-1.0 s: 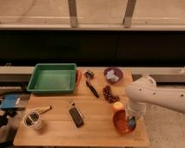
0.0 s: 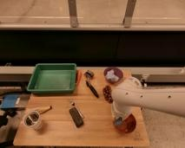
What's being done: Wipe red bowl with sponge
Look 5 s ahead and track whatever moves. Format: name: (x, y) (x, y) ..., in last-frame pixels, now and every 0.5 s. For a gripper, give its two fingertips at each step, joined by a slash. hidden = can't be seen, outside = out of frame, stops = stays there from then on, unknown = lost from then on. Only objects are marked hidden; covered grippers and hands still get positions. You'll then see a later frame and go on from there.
blue sponge: (119, 121) (122, 120) (125, 119) (126, 120) (122, 125) (123, 130) (132, 126) (127, 118) (118, 122) (127, 129) (128, 128)
robot's right gripper: (119, 118)/(120, 118) (126, 126)/(127, 126) (131, 122)/(132, 122) (127, 115)/(128, 115) (120, 118)/(121, 118) (124, 127)/(125, 127) (133, 124)/(135, 124) (128, 116)/(130, 116) (119, 119)/(120, 119) (126, 129)/(127, 129) (134, 122)/(136, 122)

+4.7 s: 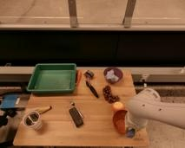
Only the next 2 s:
blue sponge: (131, 132) (127, 125) (122, 119) (125, 129) (131, 124)
robot's right gripper: (132, 129)/(133, 130) (132, 118)/(133, 118) (123, 116)/(125, 116) (125, 126)/(127, 126) (131, 121)/(133, 122)

